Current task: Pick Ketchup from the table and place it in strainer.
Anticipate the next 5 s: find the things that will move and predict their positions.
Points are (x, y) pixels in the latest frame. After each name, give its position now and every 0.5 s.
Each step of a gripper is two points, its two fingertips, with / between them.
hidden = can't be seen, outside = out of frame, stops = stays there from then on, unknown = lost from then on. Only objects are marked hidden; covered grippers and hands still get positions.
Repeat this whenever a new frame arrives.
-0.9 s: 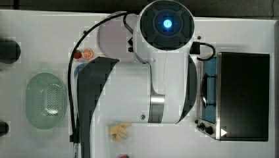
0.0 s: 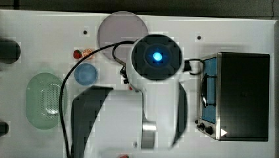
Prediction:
red ketchup bottle: (135, 90) hidden hidden (135, 90) (136, 88) hidden hidden hidden hidden (44, 92) (50, 97)
gripper: (156, 92)/(132, 78) (151, 93)/(130, 93) (147, 86)/(127, 87) (144, 94)/(126, 96) (146, 97)/(131, 98) (145, 96)/(132, 97) (146, 91)/(130, 93) (116, 84)/(98, 86) (72, 103)/(55, 105) (45, 105)/(27, 105) (53, 110)/(32, 109)

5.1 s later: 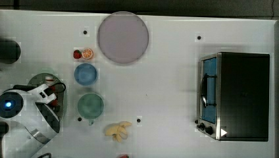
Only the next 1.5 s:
gripper: (53, 108)/(32, 106) (54, 86)/(29, 80) (114, 76)/(91, 59) (168, 90)/(149, 65)

